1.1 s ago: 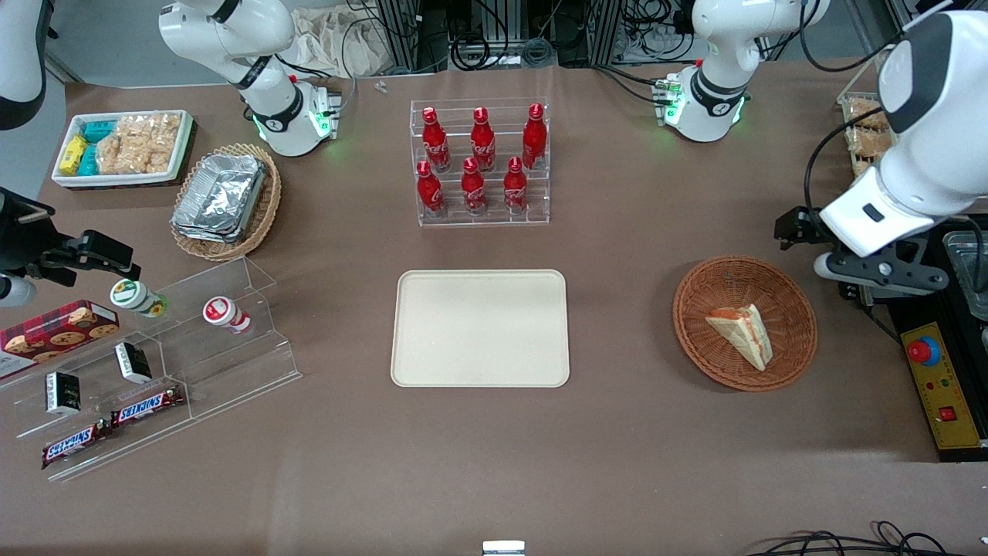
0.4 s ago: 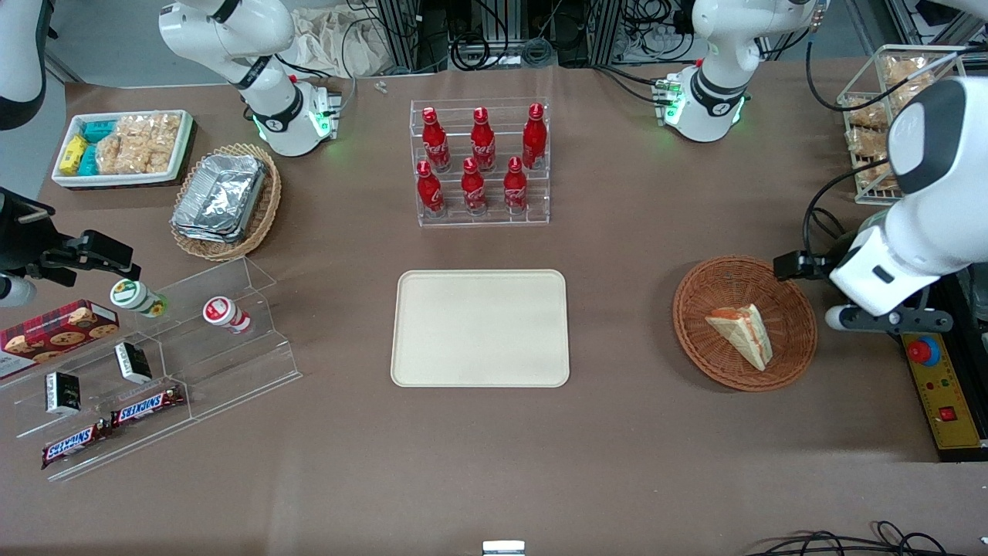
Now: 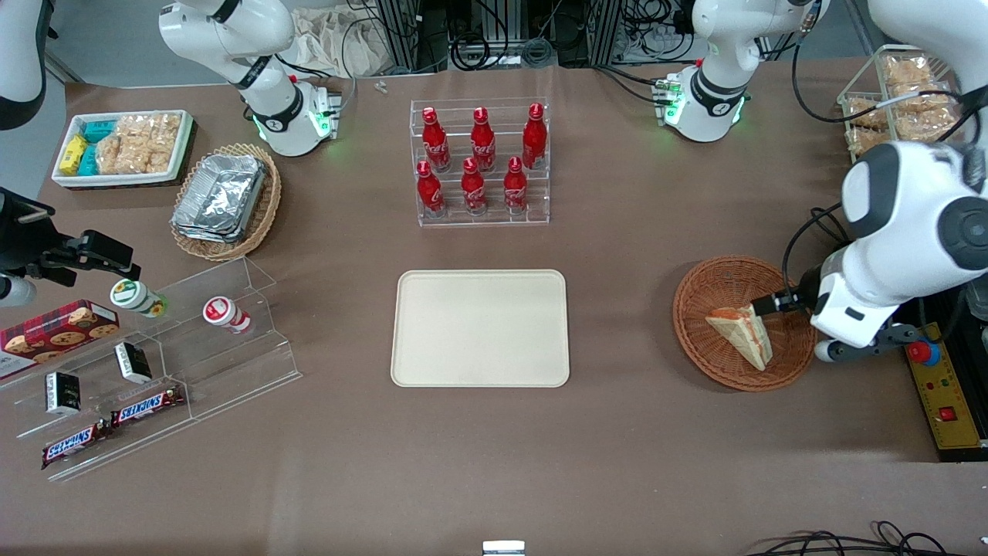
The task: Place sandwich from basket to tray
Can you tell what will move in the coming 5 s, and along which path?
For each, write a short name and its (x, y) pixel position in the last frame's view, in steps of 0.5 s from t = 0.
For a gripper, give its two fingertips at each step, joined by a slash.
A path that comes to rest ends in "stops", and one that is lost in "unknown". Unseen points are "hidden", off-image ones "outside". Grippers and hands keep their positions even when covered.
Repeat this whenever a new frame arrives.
triangular sandwich: (743, 334) (743, 334) (743, 334) (743, 334) (748, 337) (776, 311) hidden hidden hidden hidden hidden
gripper: (761, 316)/(809, 303) (735, 338)/(771, 316) (738, 338)/(771, 315) (734, 339)/(760, 318) (743, 338)/(754, 328) (786, 304)/(796, 300) (704, 270)/(716, 271) (571, 280)/(582, 281) (544, 317)/(553, 318) (542, 328)/(551, 329) (539, 329)/(549, 330)

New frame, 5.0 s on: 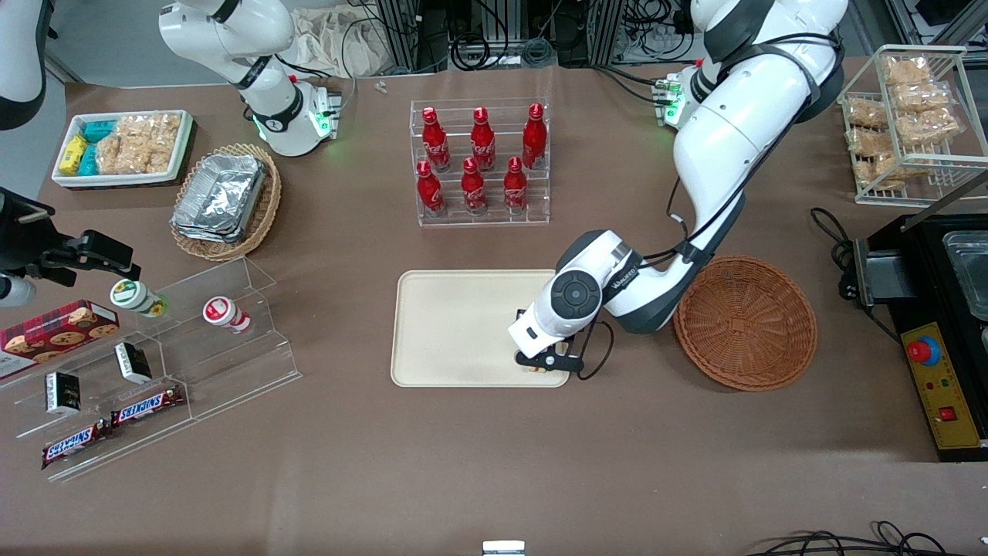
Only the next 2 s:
gripper: (539, 329)/(549, 330) (529, 337)/(568, 338) (630, 314)/(685, 312) (761, 290)/(819, 298) (780, 281)/(839, 289)

